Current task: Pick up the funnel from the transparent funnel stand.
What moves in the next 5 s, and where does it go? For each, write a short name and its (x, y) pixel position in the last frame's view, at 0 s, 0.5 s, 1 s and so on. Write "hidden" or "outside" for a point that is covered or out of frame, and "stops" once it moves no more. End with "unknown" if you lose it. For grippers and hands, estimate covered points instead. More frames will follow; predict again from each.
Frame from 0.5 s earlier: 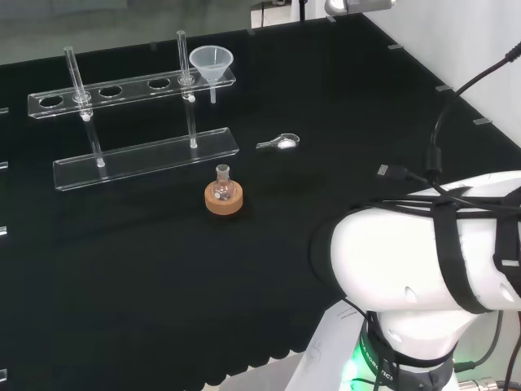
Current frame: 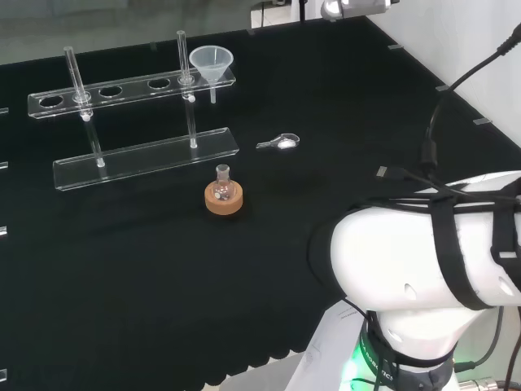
translucent plastic funnel: (212, 67) (212, 67) (212, 67) (212, 67) (212, 67) (212, 67) (212, 67) (212, 67) (212, 67) (212, 65) (211, 55)
robot's hand: outside outside outside outside outside (207, 8) (195, 38) (201, 51) (203, 54) (206, 59) (207, 61)

